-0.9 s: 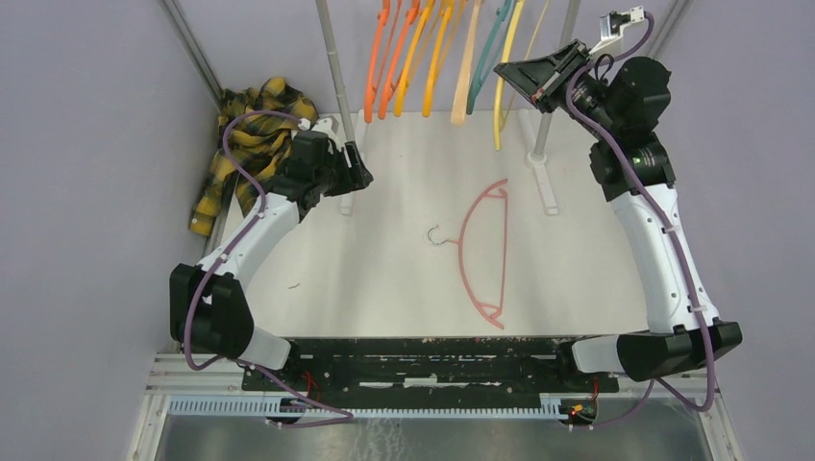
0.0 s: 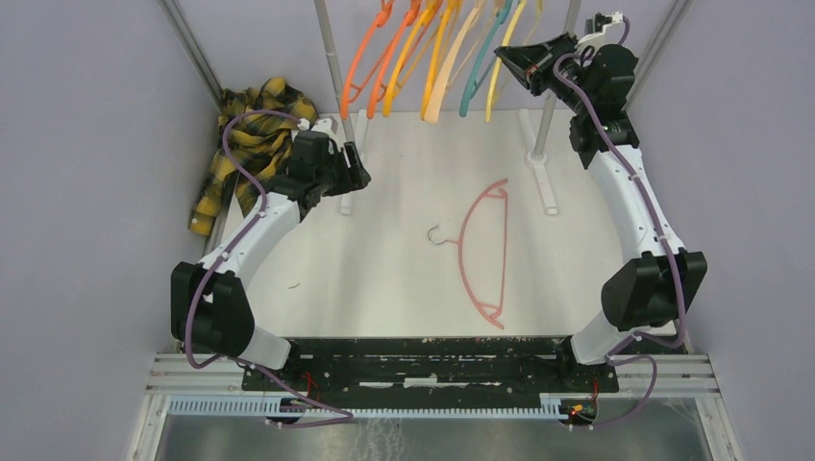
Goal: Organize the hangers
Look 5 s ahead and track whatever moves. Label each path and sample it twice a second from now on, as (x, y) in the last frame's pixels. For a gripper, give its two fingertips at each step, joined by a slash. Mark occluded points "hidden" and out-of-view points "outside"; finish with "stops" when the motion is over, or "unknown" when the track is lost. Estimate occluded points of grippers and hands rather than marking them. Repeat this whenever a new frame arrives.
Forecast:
pink hanger: (483, 252) (483, 252) (483, 252) (483, 252) (483, 252) (483, 252) (483, 252) (483, 252) (485, 247) (499, 234) (491, 158)
light yellow hanger: (507, 53) (481, 54) (440, 60) (429, 61) (429, 61) (436, 61) stops
teal hanger: (483, 53) (473, 54) (433, 55) (426, 56) (428, 56) (432, 56) stops
cream hanger: (455, 57) (445, 54) (421, 59) (417, 60) (418, 60) (426, 60) stops
amber hanger: (439, 53) (427, 51) (413, 54) (411, 55) (412, 55) (417, 55) (421, 55) stops
orange hanger: (365, 56) (361, 52) (365, 54) (383, 58) stops
robot's right gripper: (499, 52)/(499, 52) (471, 57)/(471, 57) (423, 64)/(423, 64) (424, 79)/(434, 90) (464, 113)/(490, 115) (457, 263)/(484, 256) (455, 272)/(477, 266) (463, 264)/(465, 264) (467, 264)/(467, 264) (488, 236)/(488, 236) (482, 159)/(482, 159)

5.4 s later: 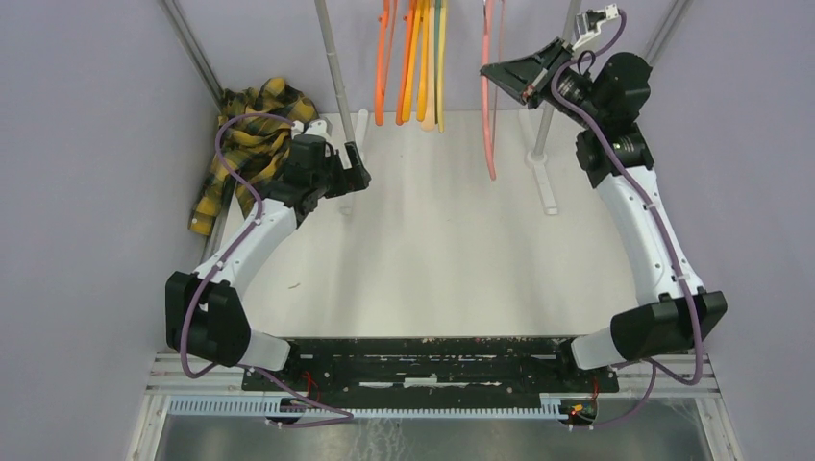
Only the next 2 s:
pink hanger: (490, 79) (482, 61) (485, 63) (486, 60) (480, 53)
robot's right gripper: (486, 68)/(486, 68) (480, 46)/(480, 46) (482, 51)/(482, 51) (488, 32)/(488, 32) (484, 35)/(484, 38)

